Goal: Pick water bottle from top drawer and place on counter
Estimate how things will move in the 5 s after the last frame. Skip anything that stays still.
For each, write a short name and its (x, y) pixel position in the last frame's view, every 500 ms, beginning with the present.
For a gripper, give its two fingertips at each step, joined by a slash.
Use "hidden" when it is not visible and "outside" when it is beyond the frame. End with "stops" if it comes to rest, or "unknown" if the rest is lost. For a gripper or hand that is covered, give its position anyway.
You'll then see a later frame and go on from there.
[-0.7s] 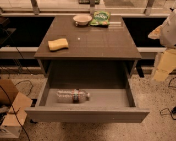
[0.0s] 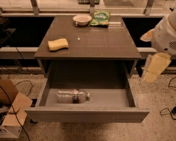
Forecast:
clear plastic water bottle: (73, 96) (73, 96) (73, 96) (73, 96) (73, 96) (73, 96) (73, 96) (73, 96) (73, 95) (73, 91) (78, 84)
robot gripper with yellow fingers: (145, 84)/(142, 82) (123, 85)/(120, 82) (111, 86)/(109, 83) (103, 90)/(101, 86) (92, 95)/(91, 91) (84, 99)/(84, 93) (77, 102)/(77, 96) (73, 103)/(74, 95) (71, 102)/(73, 94) (72, 99)/(75, 91) (78, 92)/(80, 84)

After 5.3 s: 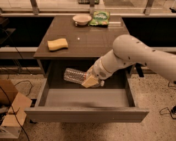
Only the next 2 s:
clear plastic water bottle: (83, 78) (93, 62) (95, 52) (93, 45) (91, 38)
robot gripper with yellow fingers: (83, 86)/(85, 78) (93, 71)/(94, 62) (95, 60)/(96, 52) (93, 52)/(94, 44) (92, 44)/(92, 37)

